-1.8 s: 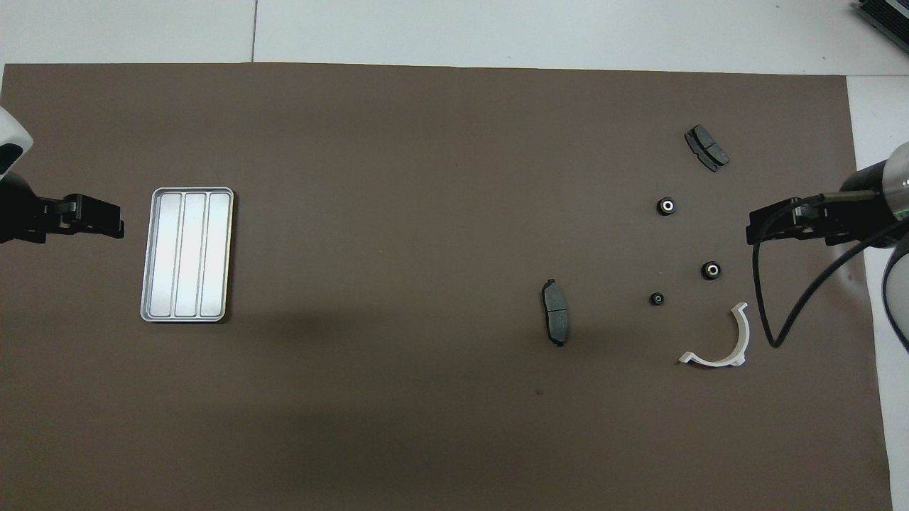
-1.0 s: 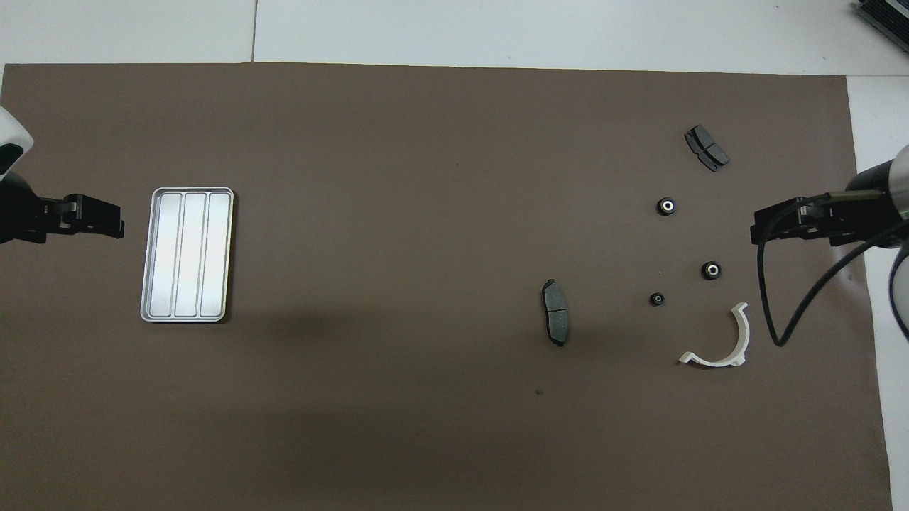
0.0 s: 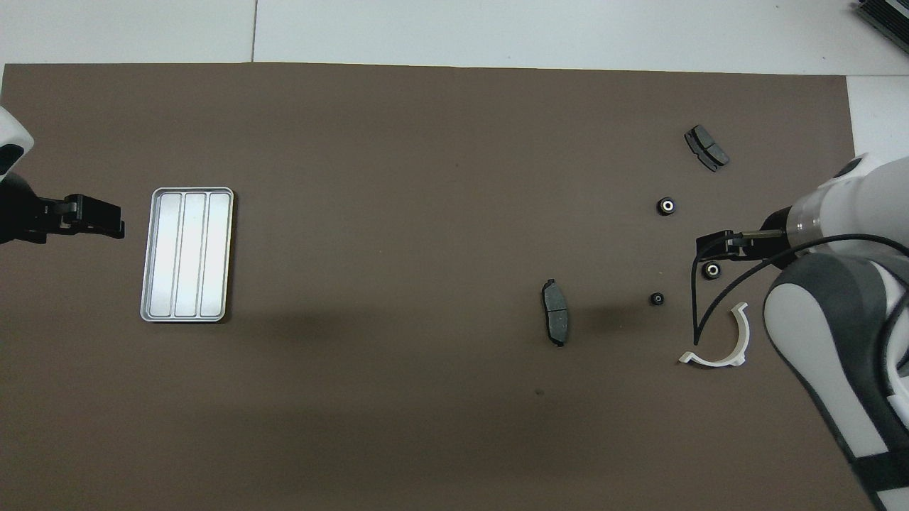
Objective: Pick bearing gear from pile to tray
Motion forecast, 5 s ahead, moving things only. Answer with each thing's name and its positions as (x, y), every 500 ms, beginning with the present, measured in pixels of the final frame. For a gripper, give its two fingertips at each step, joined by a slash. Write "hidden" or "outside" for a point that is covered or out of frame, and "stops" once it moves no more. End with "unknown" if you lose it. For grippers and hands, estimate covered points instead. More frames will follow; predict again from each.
robot's right gripper: (762, 254)/(702, 253) (713, 271)/(660, 272) (690, 277)/(644, 278) (678, 287)/(641, 288) (668, 292)/(642, 293) (660, 295)/(648, 295) (630, 277)/(618, 277) (557, 267)/(545, 265) (483, 261)/(471, 257) (432, 271)/(421, 266) (416, 290)/(405, 285)

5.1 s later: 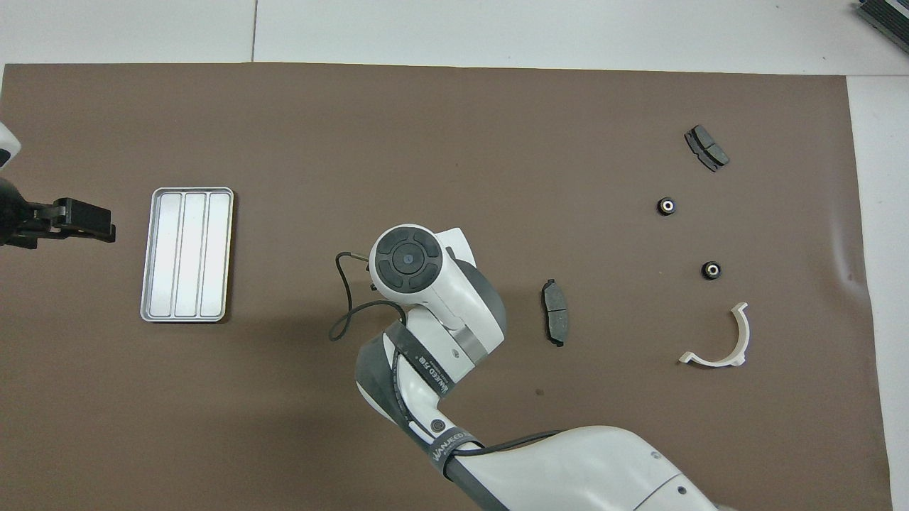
black bearing gear: (665, 206) (665, 206) (665, 206) hidden (665, 206) (665, 206) (665, 206) (666, 202) (661, 196) (629, 197) (587, 208)
robot's left gripper: (104, 231)/(29, 238) (111, 231)/(36, 237) (211, 232)/(140, 232) (339, 234)/(277, 235) (391, 234)/(336, 232) (418, 247)/(367, 242) (424, 267)/(376, 262) (420, 285)/(383, 279) (421, 294)/(390, 289) (420, 297)/(397, 293) (417, 297)/(402, 294)
robot's right gripper: (419, 293)/(404, 287) (447, 285)/(400, 269) (542, 252)/(491, 243) (628, 226)/(577, 224) (686, 208)/(636, 210) (690, 198)/(649, 199) (670, 199)/(653, 200) (676, 189)/(659, 189) (668, 190)/(649, 190) (641, 192)/(621, 191) (595, 205)/(575, 203)

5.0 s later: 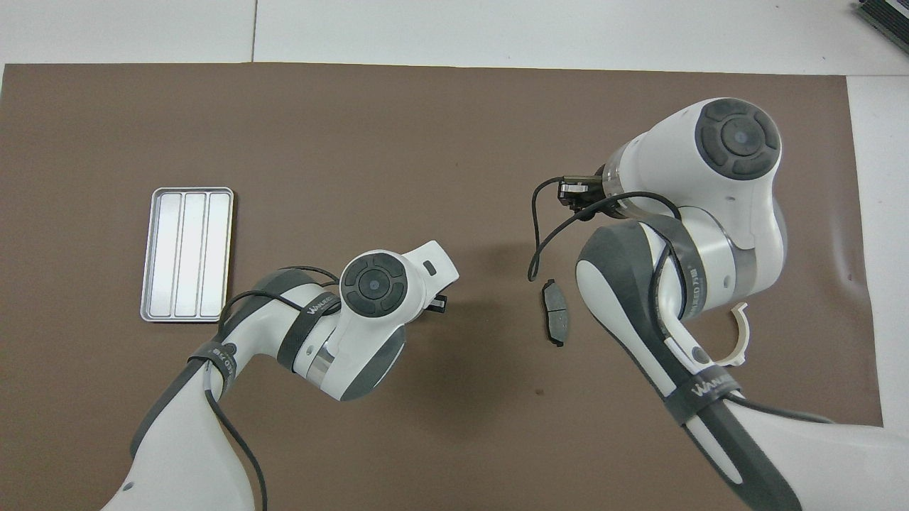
small black bearing gear: hidden hidden hidden hidden (208, 217) (177, 234) (186, 250) hidden hidden hidden (186, 251)
black bearing gear: (584, 209) (566, 221) (548, 234) hidden hidden hidden (430, 305) stops
robot's left gripper: (417, 297)/(402, 294) (415, 297)/(403, 295) (399, 271)/(386, 270) (294, 224)/(281, 224) (190, 228)/(176, 229) (181, 246)/(167, 247) (185, 241)/(163, 243) (267, 230)/(245, 231) (366, 245)/(338, 244) (410, 253)/(371, 246) (429, 269)/(383, 251)
robot's right gripper: (593, 206)/(573, 204) (578, 218)/(557, 217) (537, 245)/(518, 243) (485, 277)/(466, 275) (452, 297)/(434, 294) (457, 298)/(422, 292) (519, 266)/(469, 257) (603, 263)/(552, 259) (689, 258)/(637, 262) (737, 258)/(688, 266) (736, 262)/(690, 270)

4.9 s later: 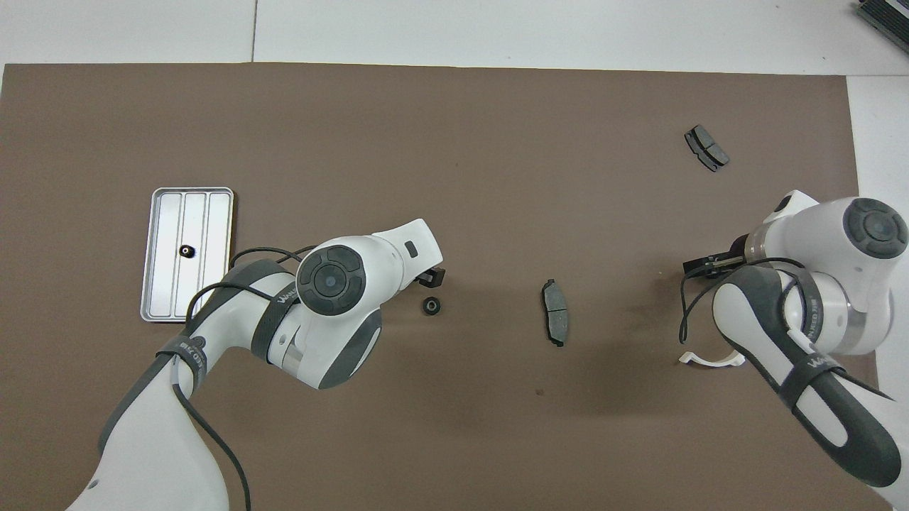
black bearing gear: (430, 305) (430, 305) hidden hidden hidden hidden hidden hidden hidden hidden (166, 293)
black bearing gear: (712, 270) (712, 270) (712, 270) (702, 264) (685, 255) (670, 249) (656, 243) (646, 241) (621, 244) hidden hidden
robot's left gripper: (427, 264)/(379, 249) (437, 289)/(400, 269) (437, 304)/(407, 286) (441, 310)/(416, 294) (441, 309)/(417, 294) (439, 309)/(418, 295) (436, 306)/(420, 296) (433, 291)/(417, 282) (338, 232)/(319, 226) (178, 248)/(159, 242) (169, 294)/(151, 286)
robot's right gripper: (739, 261)/(691, 269) (731, 266)/(693, 271) (719, 268)/(701, 270) (701, 257)/(683, 259) (681, 250)/(663, 251) (667, 245)/(648, 245) (656, 242)/(637, 242) (653, 242)/(634, 242) (608, 252)/(589, 250) (513, 267)/(494, 264) (453, 291)/(435, 287)

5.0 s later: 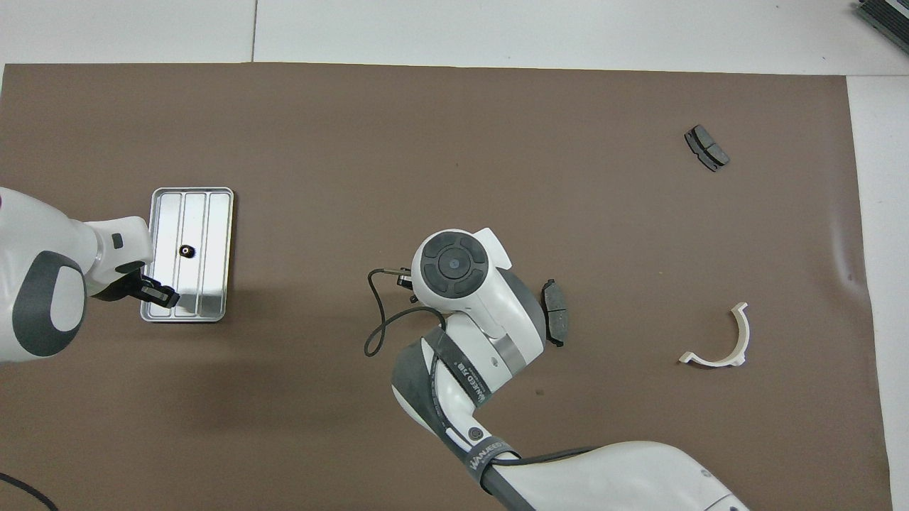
robot's left gripper: (170, 296)/(152, 289) (176, 293)/(147, 281) (271, 264)/(234, 255) (383, 264)/(351, 256) (432, 278)/(407, 265) (449, 288)/(423, 273) (445, 298)/(419, 283) (441, 306)/(419, 292) (437, 307)/(420, 297) (436, 307)/(421, 297) (430, 294)/(414, 284)
robot's right gripper: (450, 294)/(433, 289) (457, 298)/(423, 291) (543, 248)/(491, 233) (658, 226)/(602, 211) (764, 217)/(698, 204) (833, 217)/(760, 207) (837, 239)/(765, 235) stops

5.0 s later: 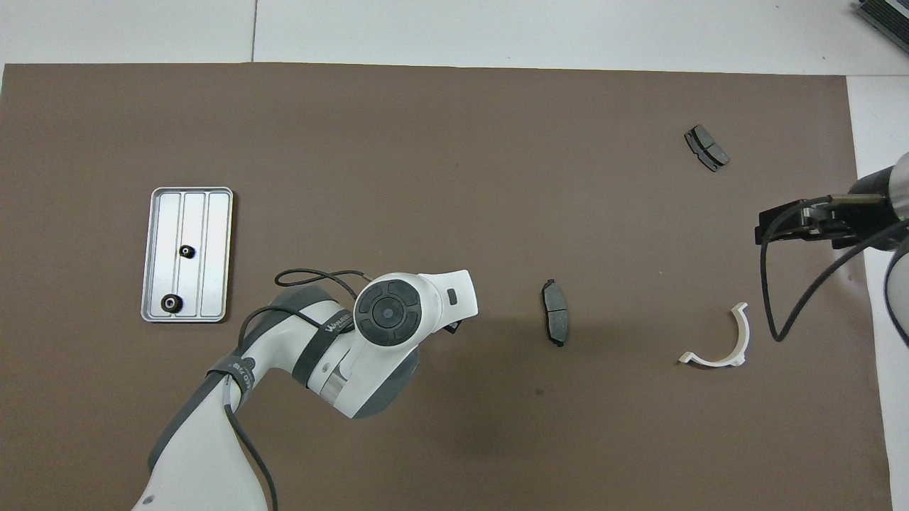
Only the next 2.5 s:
black bearing gear: hidden hidden (230, 220) (202, 233) (208, 239) (210, 240)
robot's left gripper: (428, 290)/(411, 281) (335, 234)/(317, 227) (219, 229)/(202, 221) (201, 243)/(183, 233) (203, 230)/(162, 211) (174, 218)/(114, 204)

